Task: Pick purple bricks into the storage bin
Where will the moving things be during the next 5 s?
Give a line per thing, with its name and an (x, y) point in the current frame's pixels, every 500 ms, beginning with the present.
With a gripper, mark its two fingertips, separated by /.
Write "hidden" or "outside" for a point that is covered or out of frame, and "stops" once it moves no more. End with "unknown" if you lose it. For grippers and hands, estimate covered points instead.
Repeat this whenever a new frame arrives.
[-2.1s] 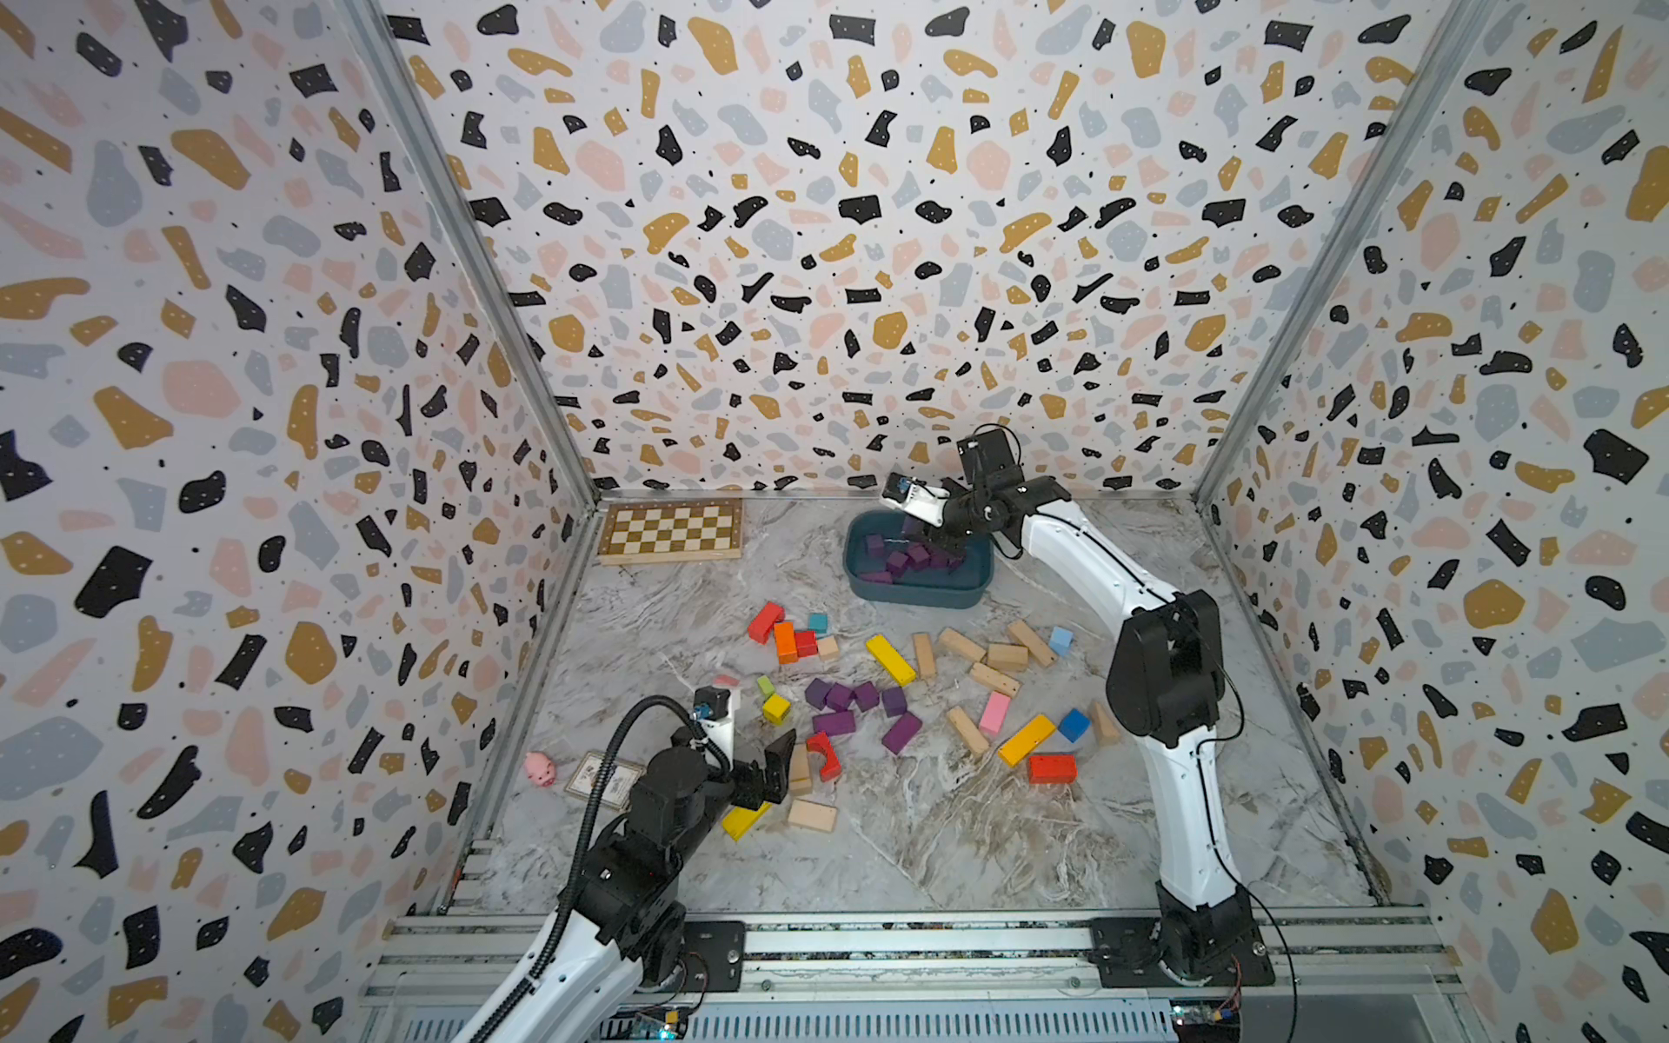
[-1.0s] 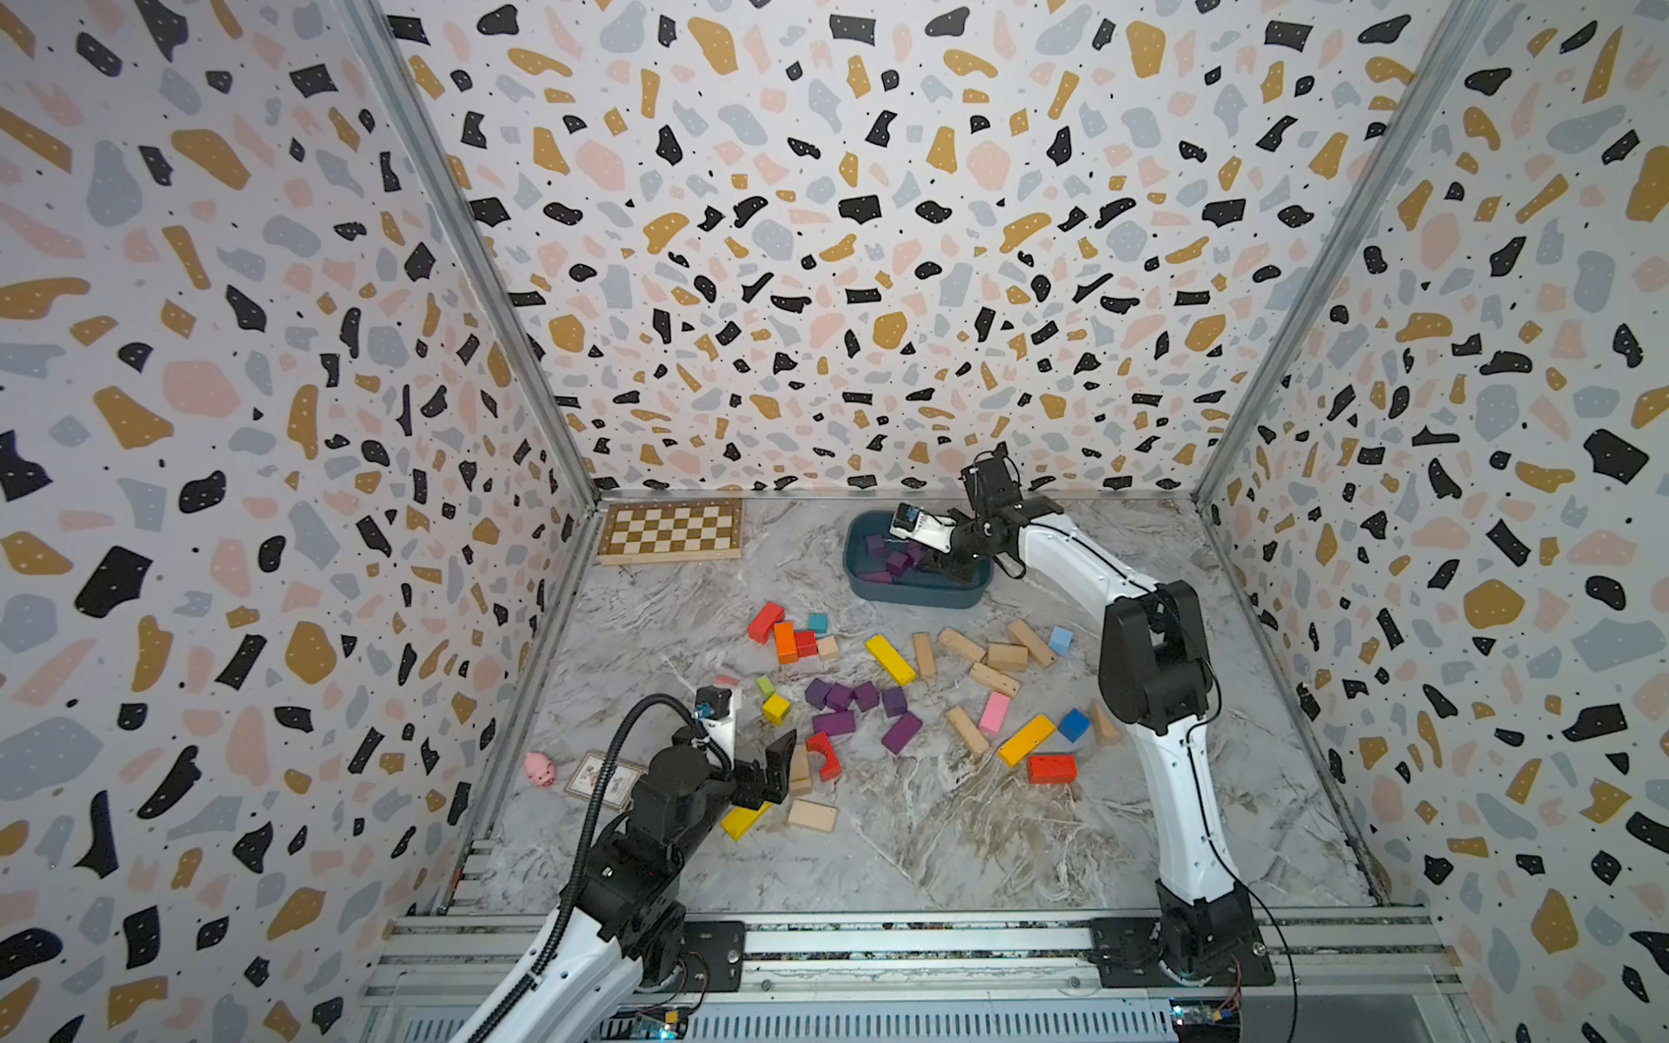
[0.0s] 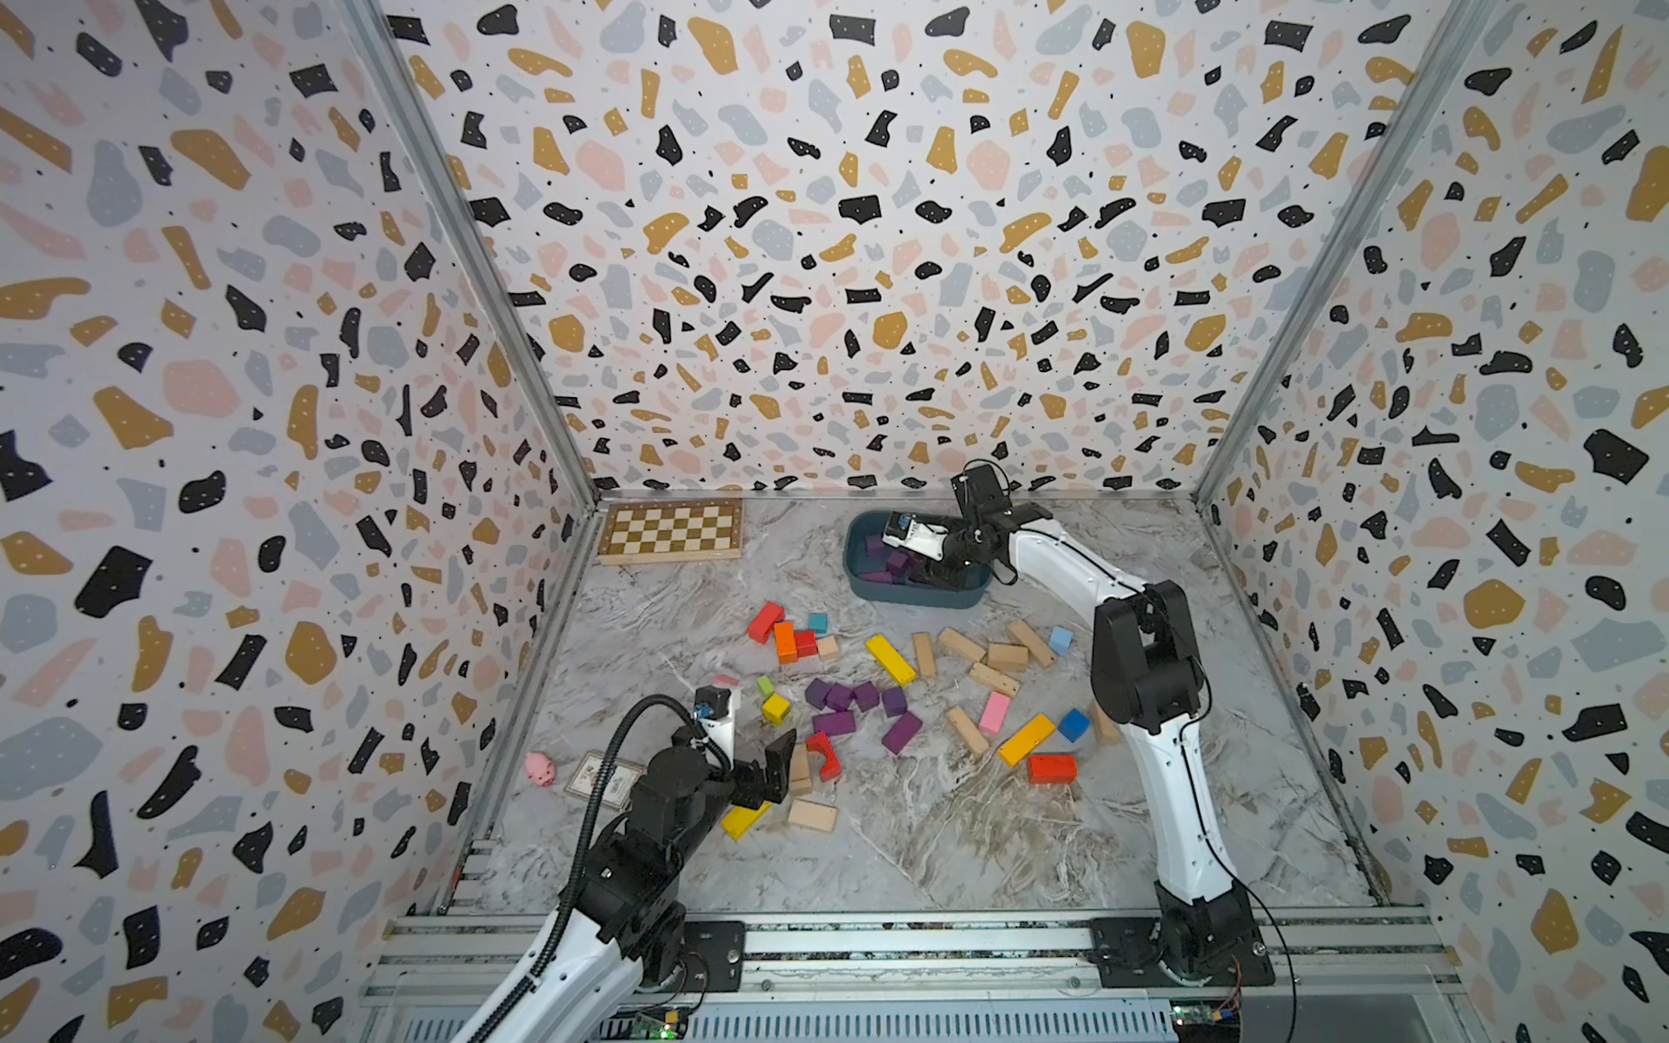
long purple brick: (900, 733) (900, 733) (900, 733) (900, 733) (900, 733) (900, 733) (900, 733) (900, 733) (916, 659) (938, 570) (960, 548)
robot's right gripper: (910, 580)/(915, 559) (911, 579)/(917, 556) (904, 557)/(915, 518) (893, 642)/(910, 593) (891, 745)/(920, 691) (886, 754)/(921, 707) (889, 751)/(916, 715) (897, 747)/(919, 716) (920, 642)/(942, 612) (938, 541)/(951, 509) (961, 561)/(966, 528)

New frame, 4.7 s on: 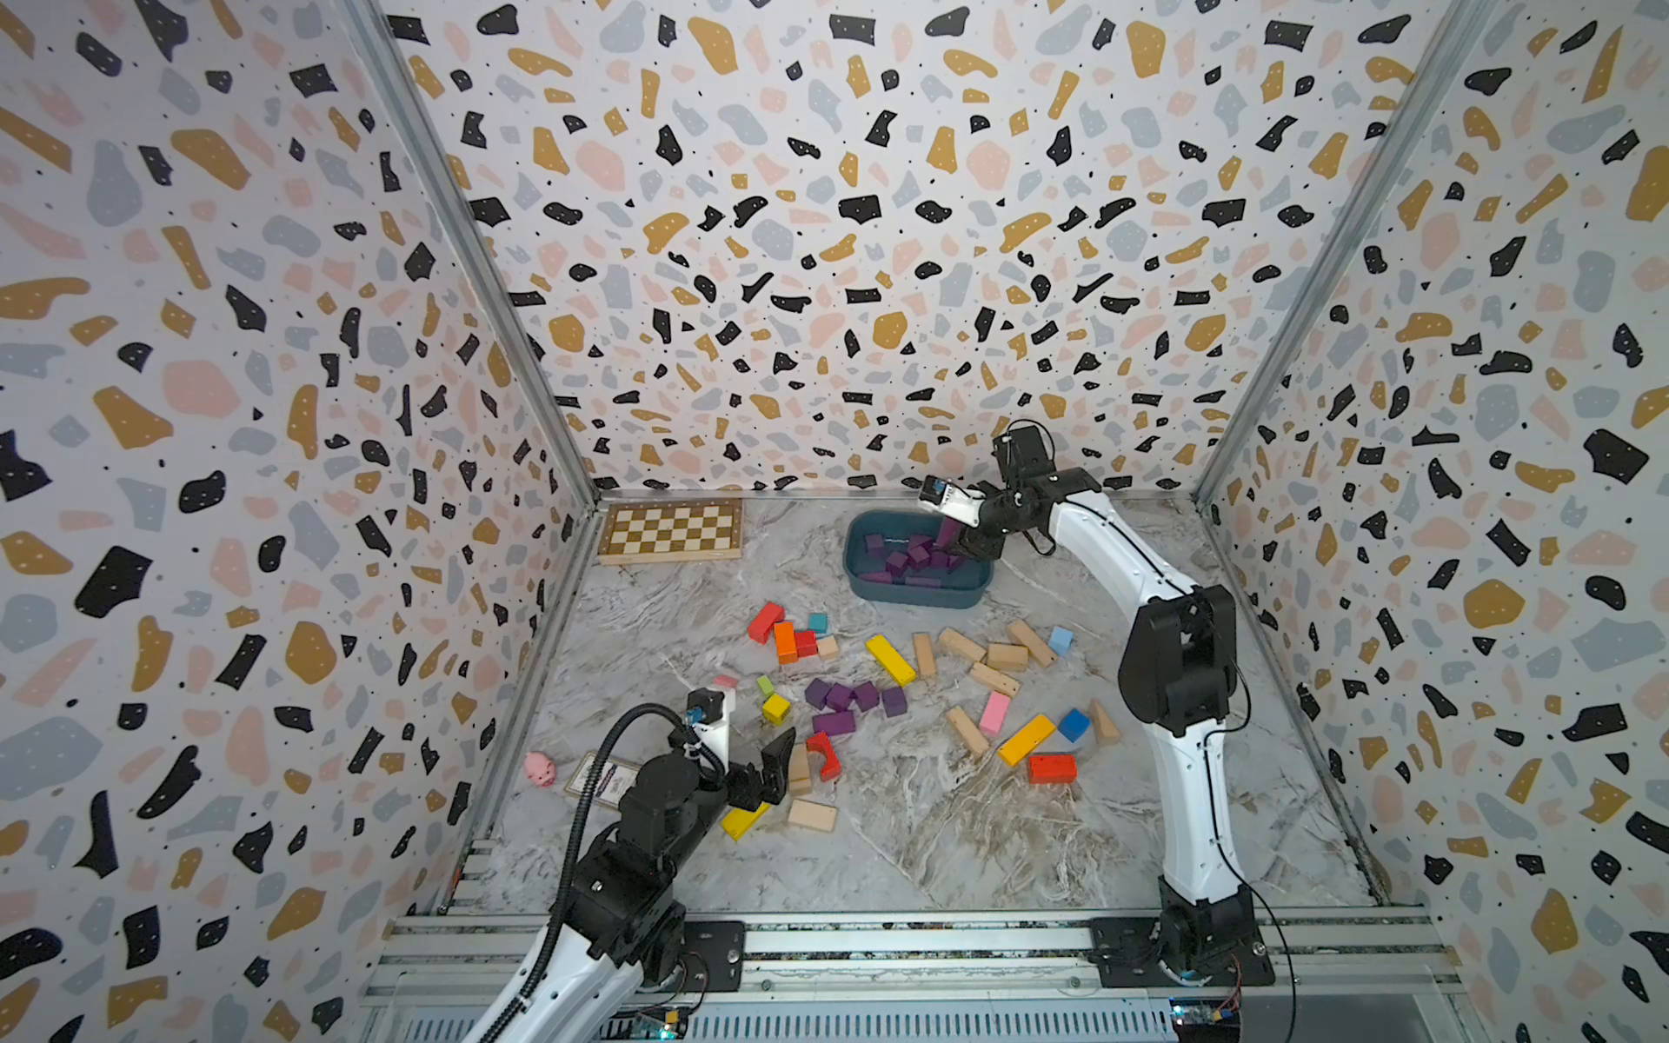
long purple brick: (947, 535) (960, 553) (962, 566) stops
robot's left gripper: (732, 717)/(793, 731) (732, 717)/(793, 732) (733, 718)/(794, 732) (733, 718)/(794, 732) (733, 718)/(794, 732) (730, 718)/(792, 731) (725, 716)/(789, 725) (740, 646)/(808, 653) (792, 680)/(844, 694) (802, 678)/(843, 695) (803, 678)/(831, 689)
robot's right gripper: (945, 549)/(955, 517) (964, 574)/(967, 541) (965, 581)/(967, 548) (965, 583)/(968, 548) (963, 582)/(967, 542) (957, 567)/(984, 512) (936, 692)/(968, 638) (943, 743)/(975, 696) (949, 755)/(981, 711) stops

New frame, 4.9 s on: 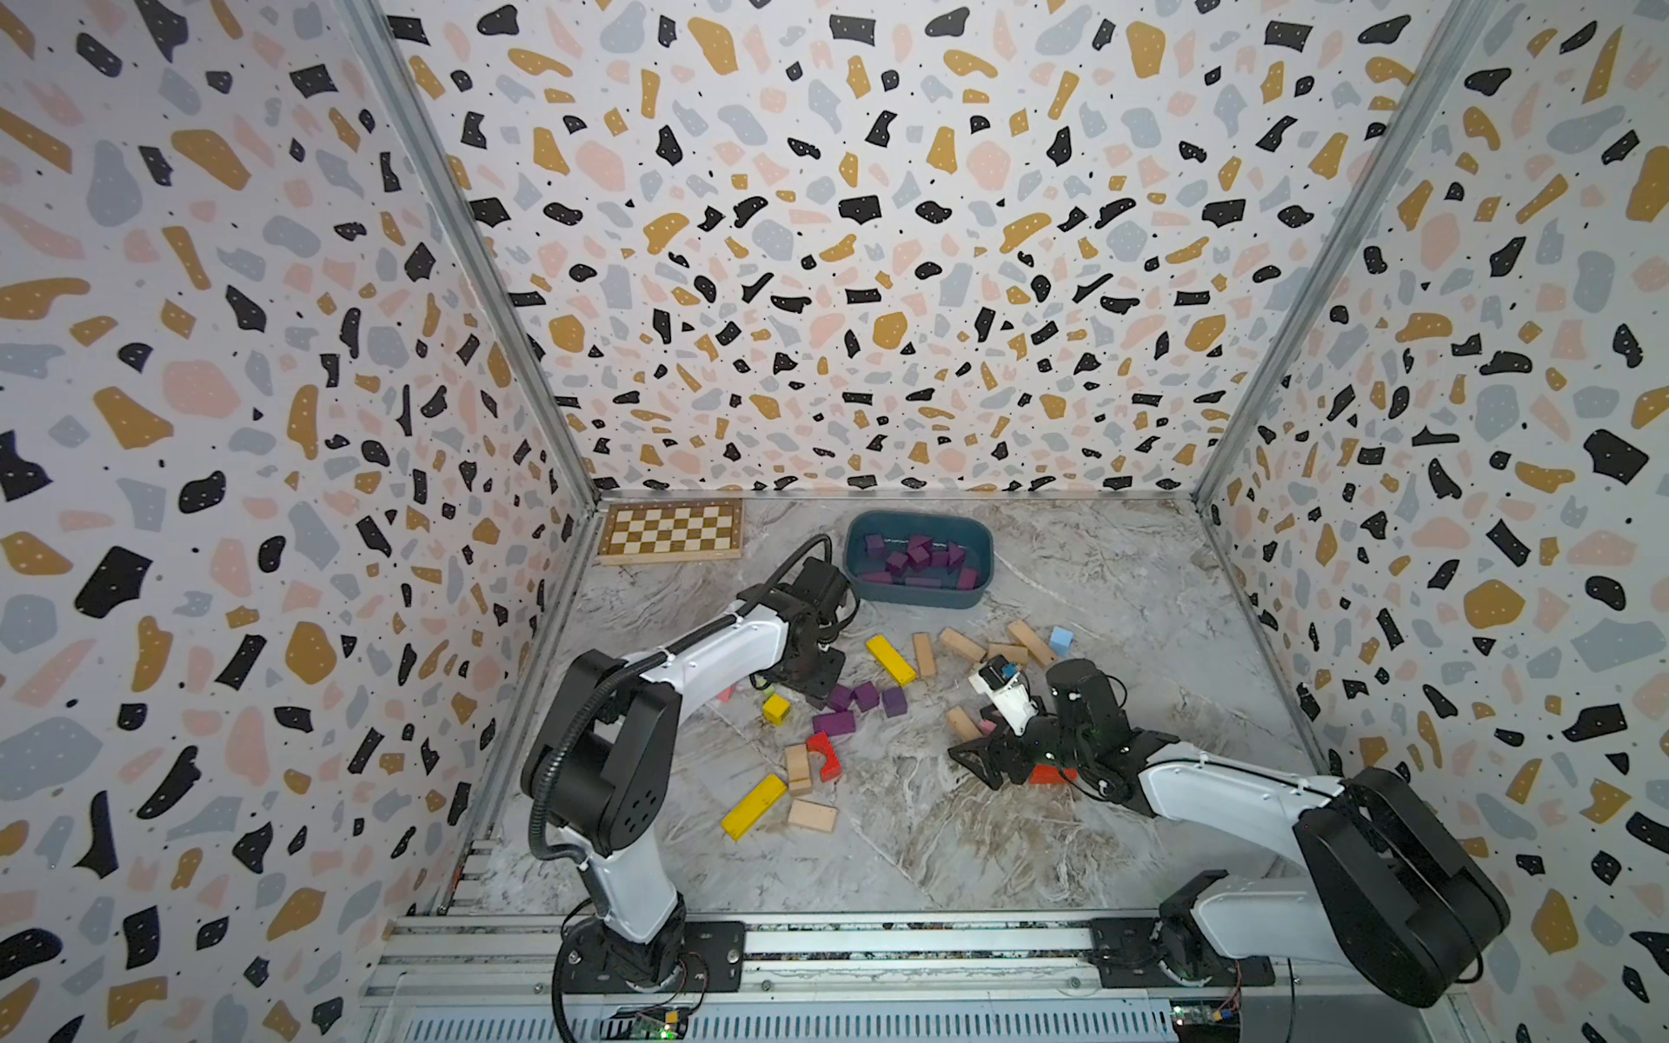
purple cube: (816, 691) (816, 691) hidden hidden hidden hidden hidden hidden hidden hidden (874, 558)
robot's left gripper: (799, 676)/(829, 687) (809, 677)/(834, 686) (800, 678)/(821, 685) (803, 687)/(817, 691) (818, 627)/(833, 631) (865, 523)/(879, 526) (884, 546)/(897, 549) (880, 555)/(893, 558) (866, 547)/(880, 550) (858, 540)/(890, 547) (853, 516)/(897, 530)

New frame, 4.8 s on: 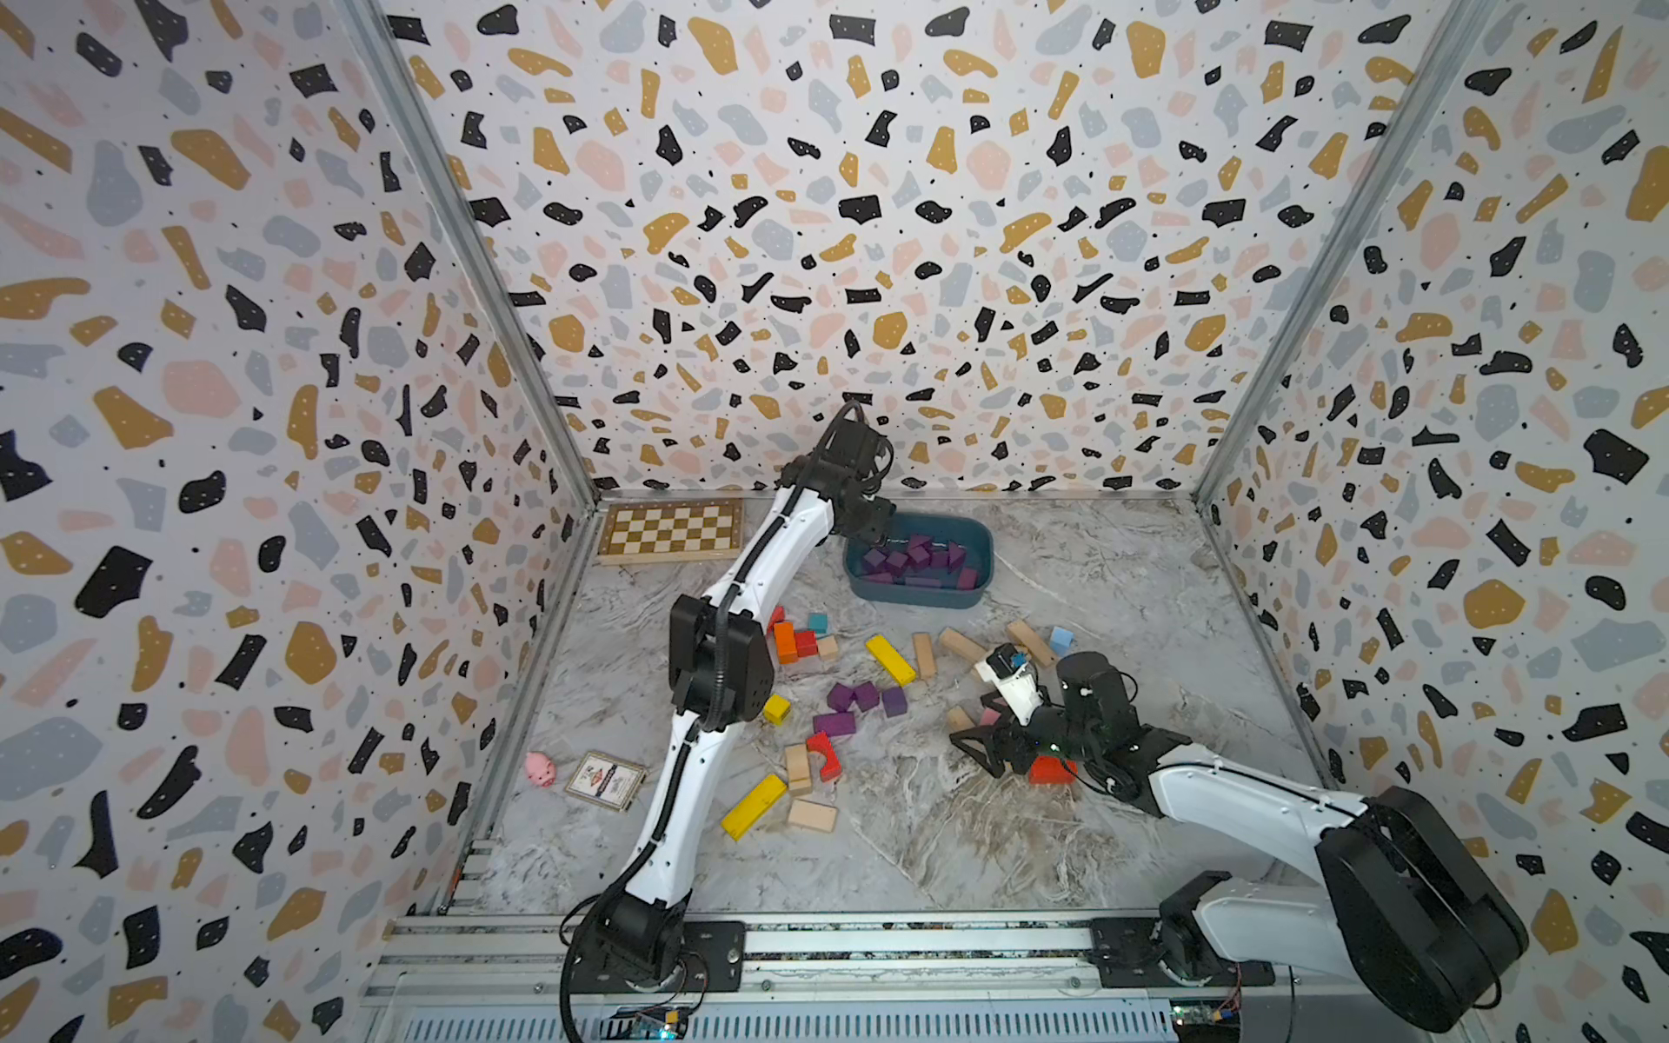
robot's left gripper: (855, 519)/(890, 529) (862, 573)/(915, 600) (849, 650)/(902, 678) (841, 691)/(885, 712) (841, 688)/(878, 705) (825, 689)/(860, 702) (823, 691)/(852, 701) (824, 696)/(843, 702) (825, 696)/(839, 700) (841, 623)/(856, 627) (896, 548)/(910, 553)

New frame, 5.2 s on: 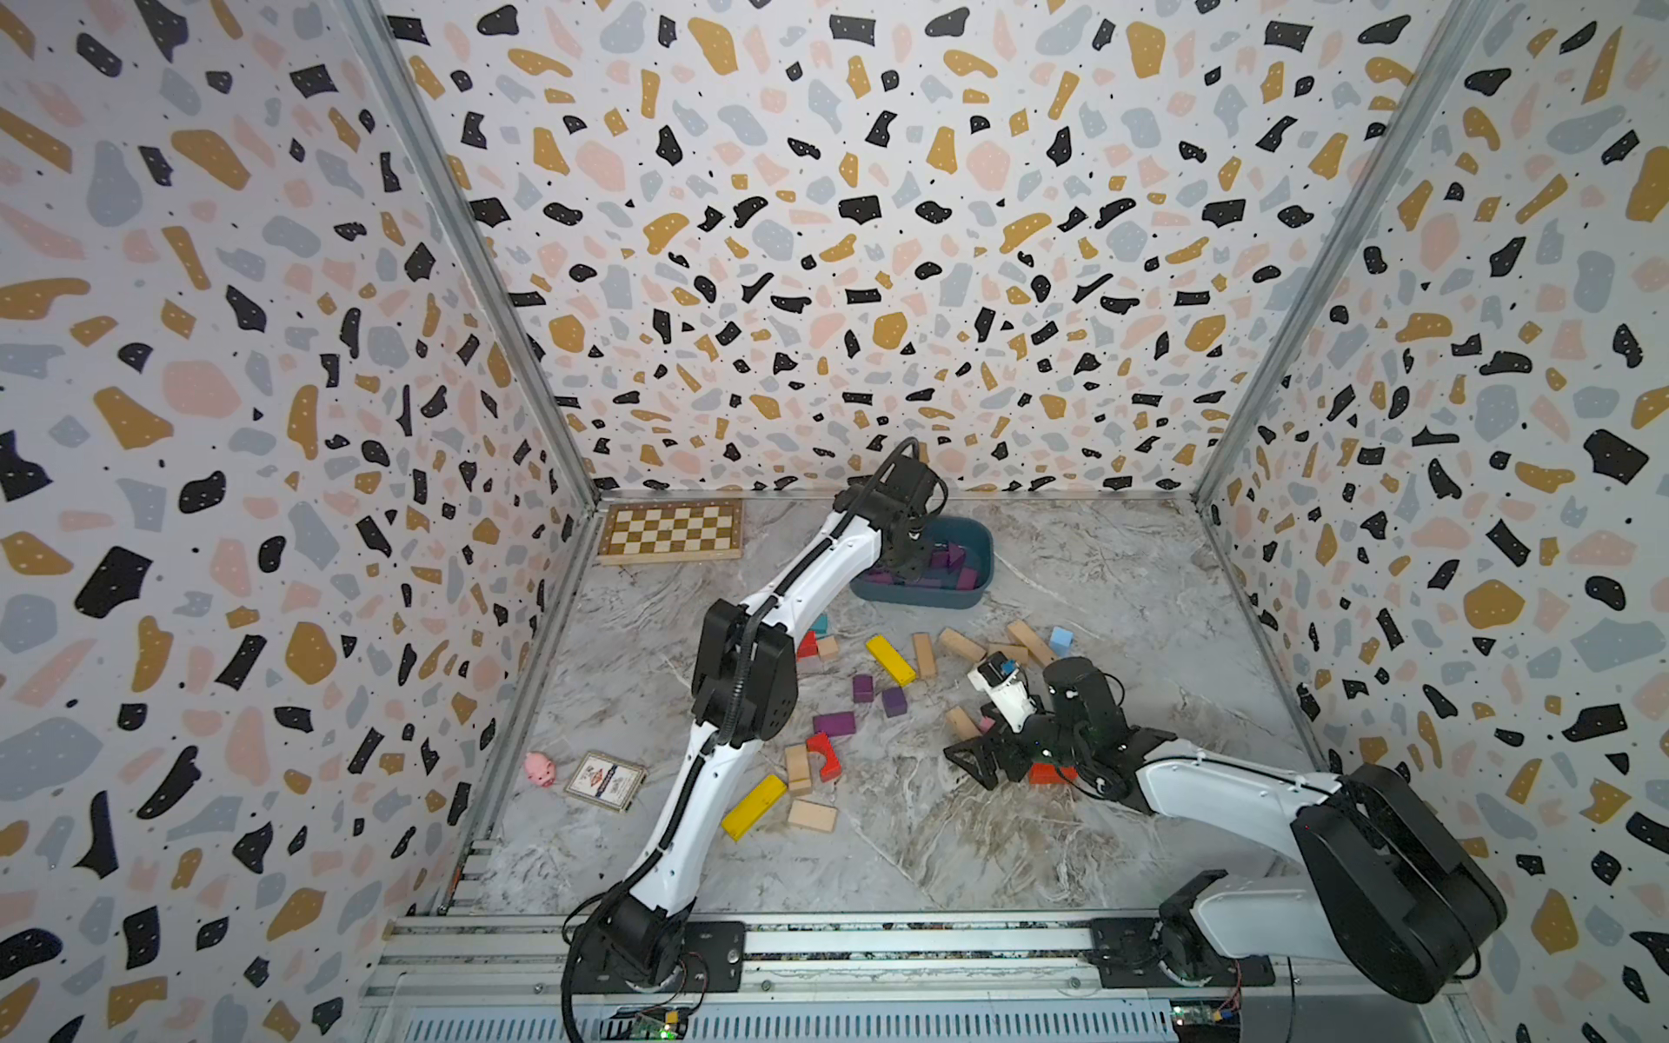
robot's left gripper: (899, 557)/(912, 562) (900, 547)/(913, 551) (897, 539)/(909, 542) (892, 531)/(912, 537) (883, 524)/(915, 535) (859, 524)/(914, 548) (782, 670)/(843, 693) (744, 736)/(807, 750) (734, 737)/(798, 745) stops
robot's right gripper: (947, 752)/(982, 713) (947, 752)/(982, 713) (947, 754)/(982, 715) (947, 755)/(982, 716) (946, 757)/(981, 718) (944, 758)/(978, 718) (941, 759)/(975, 718) (879, 737)/(905, 688) (861, 747)/(873, 708) (853, 743)/(861, 707) (837, 745)/(844, 710)

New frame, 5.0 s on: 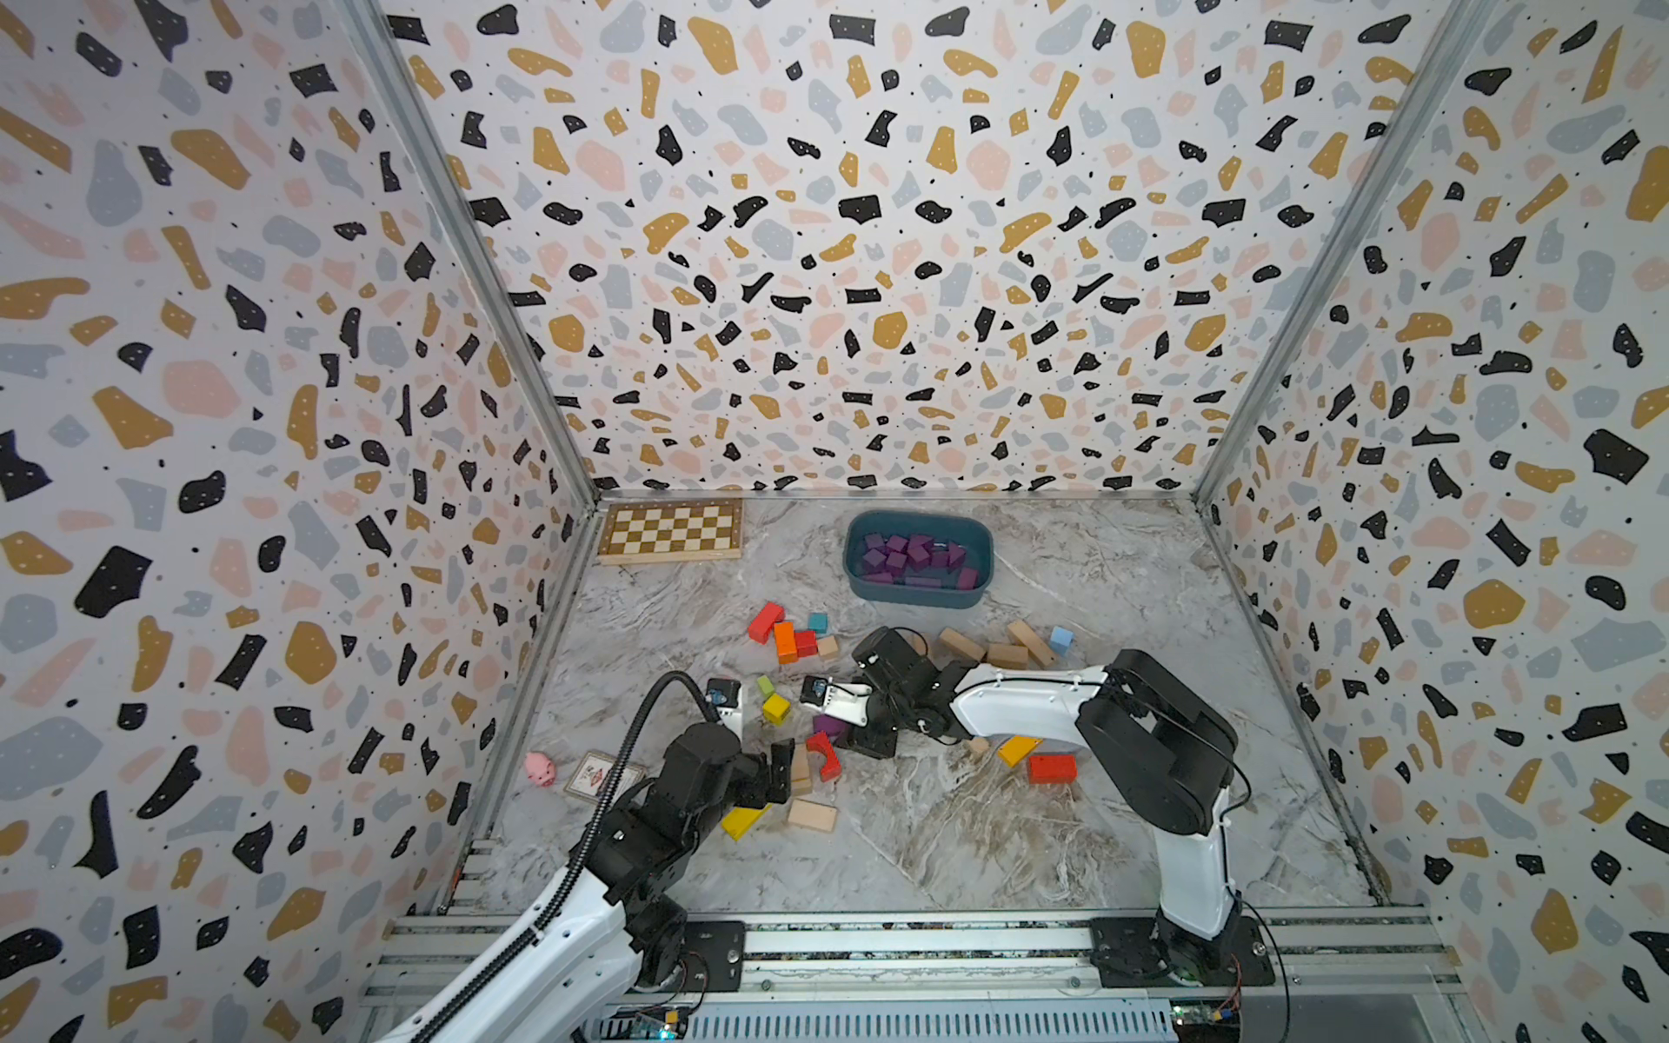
long purple brick: (832, 722) (832, 727) (840, 720) (871, 631) (949, 524) (955, 555) stops
robot's right gripper: (837, 745)/(844, 710) (824, 742)/(828, 718) (835, 732)/(839, 713) (863, 641)/(867, 622) (939, 534)/(941, 515) (949, 571)/(948, 554) stops

